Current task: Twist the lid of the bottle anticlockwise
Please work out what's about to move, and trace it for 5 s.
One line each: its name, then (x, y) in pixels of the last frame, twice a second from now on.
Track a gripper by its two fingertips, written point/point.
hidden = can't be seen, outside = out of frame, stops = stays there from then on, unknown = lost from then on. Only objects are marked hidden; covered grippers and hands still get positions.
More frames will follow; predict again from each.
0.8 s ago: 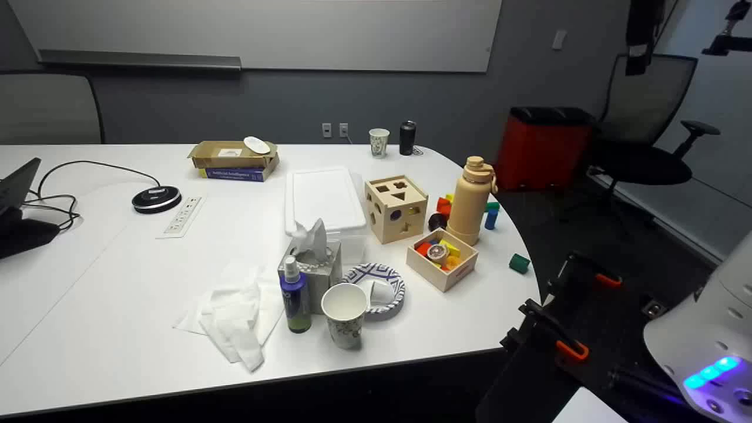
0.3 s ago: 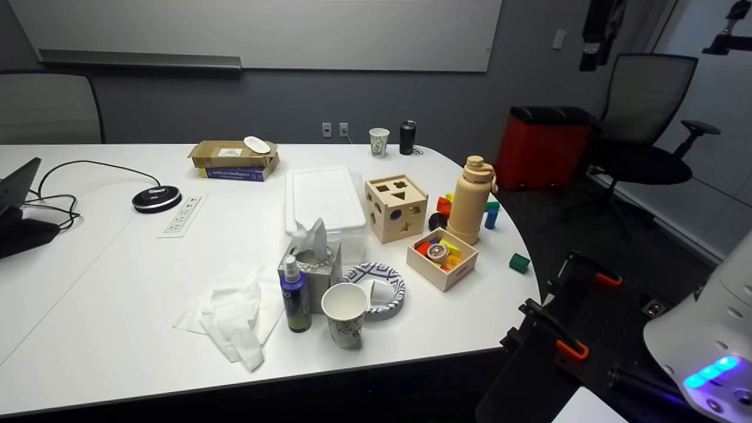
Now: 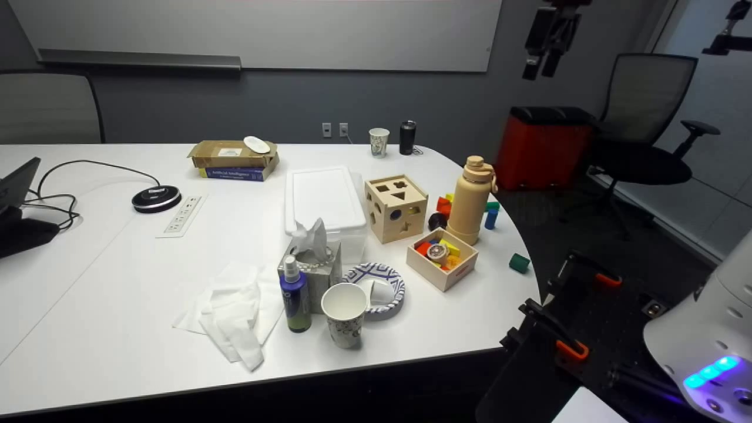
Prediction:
gripper: (546, 76)/(529, 79) (503, 114)/(483, 117) (493, 135)/(473, 142) (486, 150)/(467, 158) (481, 161)/(470, 166) (479, 161)/(470, 166) stops

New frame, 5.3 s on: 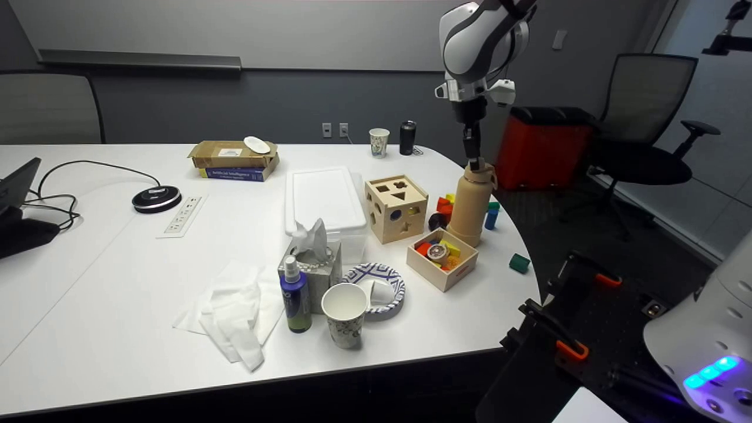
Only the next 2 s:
gripper: (476, 162)/(475, 169) (474, 156)/(472, 169) (471, 149)/(468, 163) (476, 130)/(472, 145) (480, 122)/(477, 137)

